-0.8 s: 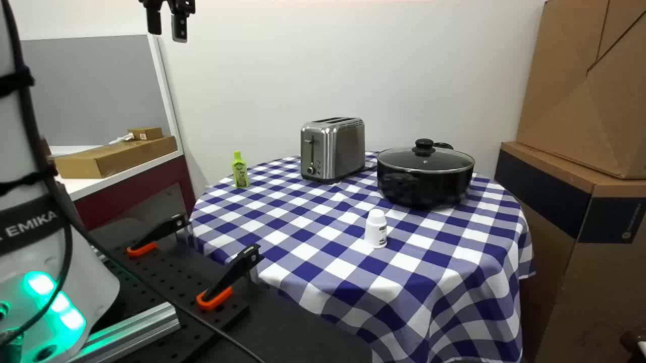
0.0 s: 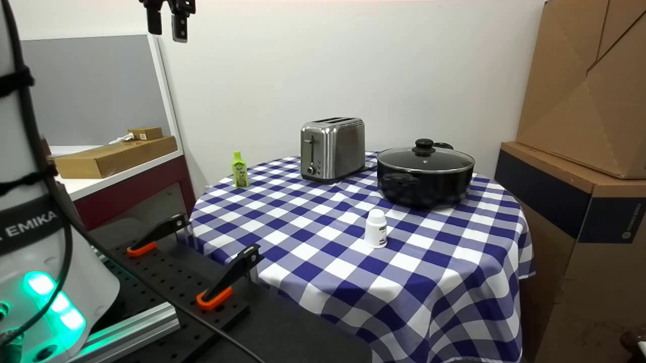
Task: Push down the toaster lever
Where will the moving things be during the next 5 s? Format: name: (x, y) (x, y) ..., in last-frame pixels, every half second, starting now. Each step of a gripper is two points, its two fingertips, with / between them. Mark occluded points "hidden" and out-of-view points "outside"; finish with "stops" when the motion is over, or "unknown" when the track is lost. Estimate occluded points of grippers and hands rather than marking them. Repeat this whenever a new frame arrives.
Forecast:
gripper: (183, 44)/(160, 37) (222, 46)/(195, 44) (274, 54)/(244, 60) (293, 79)/(264, 82) (306, 94)/(279, 97) (304, 105)/(283, 106) (301, 114)/(295, 115) (307, 126)/(306, 126) (311, 131)/(311, 132) (312, 136)/(312, 137) (310, 141)/(309, 141)

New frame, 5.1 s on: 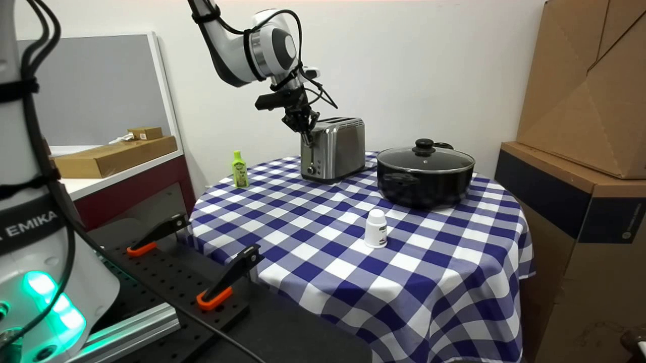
toaster lever: (308, 146) (309, 153) (309, 160) stops
gripper: (310, 143)/(309, 143) (310, 151)/(310, 151) (310, 157)/(310, 157) (310, 159)/(310, 159) (309, 159)/(309, 159) (286, 156)/(286, 156) (277, 141)/(277, 141) (277, 118)/(274, 117) (267, 102)/(251, 98) (261, 87)/(236, 84) (271, 74)/(245, 75)

